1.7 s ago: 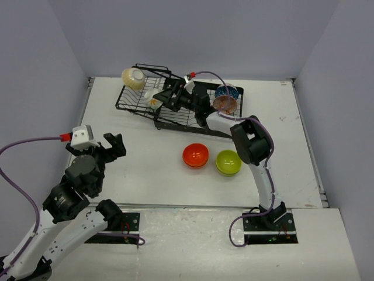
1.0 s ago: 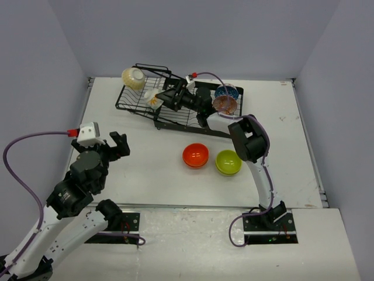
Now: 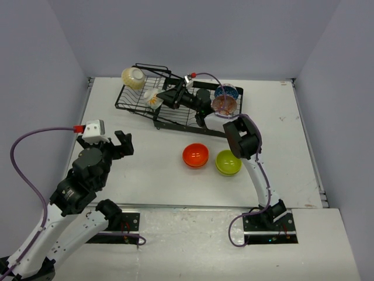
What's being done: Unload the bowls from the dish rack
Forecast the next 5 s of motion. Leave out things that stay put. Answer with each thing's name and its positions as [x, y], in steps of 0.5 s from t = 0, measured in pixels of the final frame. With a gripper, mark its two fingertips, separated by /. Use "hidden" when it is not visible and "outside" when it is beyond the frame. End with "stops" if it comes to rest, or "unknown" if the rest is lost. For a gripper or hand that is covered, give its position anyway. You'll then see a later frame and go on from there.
white floral bowl: [154, 98] [153, 98] [153, 98] [153, 97] [152, 94] [152, 92] [154, 97] [157, 114] [159, 133] [162, 150] [160, 153]
robot's left gripper: [106, 137]/[130, 134] [107, 136]/[131, 134] [108, 136]/[131, 134] [108, 136]/[132, 134] [108, 136]/[132, 135] [106, 136]/[129, 134] [95, 137]/[118, 131] [75, 144]/[98, 132] [65, 151]/[86, 136] [66, 150]/[86, 136] [70, 148]/[91, 134]
robot's right gripper: [157, 96]/[158, 100] [156, 97]/[157, 100] [156, 97]/[156, 98] [156, 97]/[156, 97] [155, 94]/[155, 94] [155, 92]/[155, 92] [156, 99]/[157, 99] [145, 148]/[146, 148] [160, 159]/[161, 158] [158, 159]/[158, 158] [152, 165]/[159, 155]

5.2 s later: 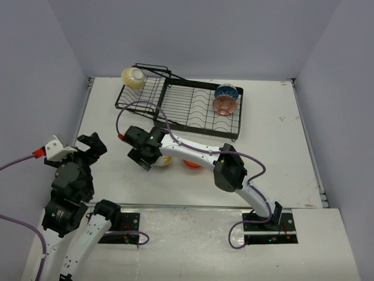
robot's left gripper: [73, 146]/[95, 133] [108, 123]/[128, 113] [98, 85]/[111, 70] [106, 79]/[113, 68] [115, 73]/[119, 65] [117, 71]/[120, 64] [121, 74]/[124, 66] [124, 73]/[125, 66] [127, 75]/[127, 69] [128, 74]/[128, 70] [130, 73]/[130, 70]
robot's right gripper: [149, 166]/[158, 153] [174, 142]/[190, 130] [201, 162]/[216, 152] [205, 178]/[214, 161] [201, 182]/[209, 163] [200, 181]/[209, 163] [197, 179]/[207, 163] stops

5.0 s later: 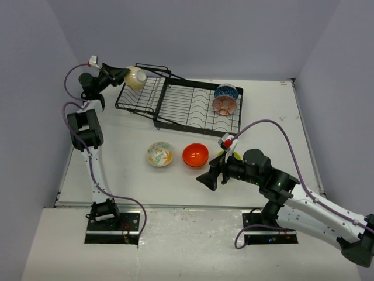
yellow patterned bowl: [135, 78] [136, 77] [138, 76] [139, 75] [141, 70] [144, 69] [146, 82] [144, 112] [145, 127] [148, 138] [154, 141]
robot's left gripper: [130, 73]/[130, 70] [129, 71]/[129, 71] [131, 70]/[131, 70] [132, 69]/[132, 69] [134, 64]/[134, 64] [137, 50]/[137, 50] [137, 78]/[137, 78] [137, 108]/[137, 108] [142, 124]/[142, 124] [147, 132]/[147, 132] [153, 133]/[153, 133]
robot's right gripper: [197, 178]/[209, 163] [197, 178]/[209, 163] [197, 178]/[209, 163] [197, 178]/[209, 163] [197, 178]/[209, 163] [198, 176]/[210, 161] [199, 173]/[211, 158] [201, 171]/[214, 157] [202, 170]/[216, 157] [202, 170]/[215, 157] [204, 168]/[218, 155]

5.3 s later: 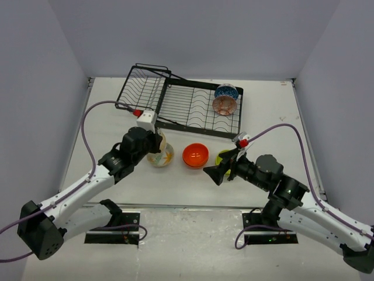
yellow patterned bowl: [157, 142] [159, 149] [160, 153] stops
robot's left gripper: [161, 137]/[161, 137] [166, 141]/[166, 141] [167, 144]/[167, 144] [166, 143]/[166, 143] [156, 133]/[178, 137] [131, 139]/[154, 136] [115, 148]/[138, 147] [118, 148]/[141, 148] stops
robot's right gripper: [204, 168]/[218, 155] [204, 168]/[219, 155] [205, 168]/[220, 155] [206, 169]/[220, 156] [206, 165]/[222, 154] [217, 127]/[239, 123] [224, 114]/[237, 100] [223, 103]/[232, 90] [227, 100]/[230, 95] [230, 96]/[231, 95] [232, 97]/[232, 97]

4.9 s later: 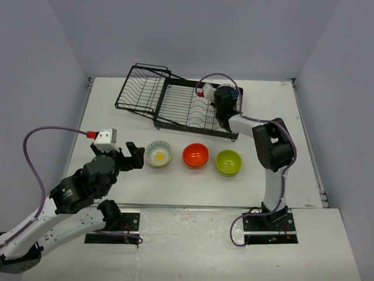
red patterned bowl: [224, 105] [224, 104] [223, 95] [217, 92] [188, 155] [178, 186] stops
robot's left gripper: [120, 148]/[143, 148] [120, 148]/[143, 148] [120, 148]/[143, 148] [113, 147]/[135, 144] [102, 147]/[124, 141] [97, 150]/[119, 142] [98, 149]/[120, 142] [99, 149]/[121, 143] [99, 148]/[121, 140] [99, 147]/[121, 139] [105, 145]/[128, 139]
robot's right gripper: [231, 97]/[232, 96] [231, 98]/[232, 97] [232, 86]/[233, 86] [231, 89]/[232, 88] [190, 155]/[190, 155] [189, 181]/[189, 180] [186, 182]/[188, 180] [185, 177]/[198, 167] [221, 115]/[238, 99] [236, 98]/[250, 81] [226, 94]/[235, 78]

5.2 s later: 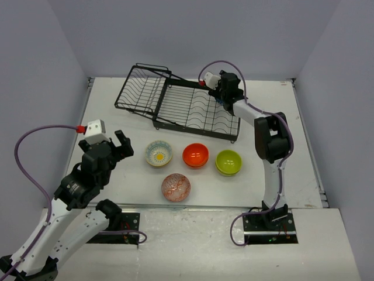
blue patterned bowl: [226, 95] [226, 95] [226, 95] [225, 93] [221, 81] [210, 77] [191, 131] [181, 174] [175, 184] [174, 186] [172, 190]
robot's left gripper: [105, 145]/[128, 139] [105, 145]/[128, 139] [106, 145]/[129, 139] [106, 144]/[129, 139] [106, 144]/[128, 138] [92, 144]/[114, 135] [89, 144]/[110, 134] [90, 143]/[111, 134] [91, 143]/[113, 134] stops
robot's right gripper: [225, 90]/[233, 78] [228, 87]/[230, 84] [231, 87]/[232, 85] [229, 85]/[230, 84] [227, 74]/[228, 73] [217, 60]/[220, 58] [191, 146]/[193, 144] [186, 174]/[187, 173] [183, 180]/[184, 179] [181, 181]/[182, 179] [179, 184]/[182, 180]

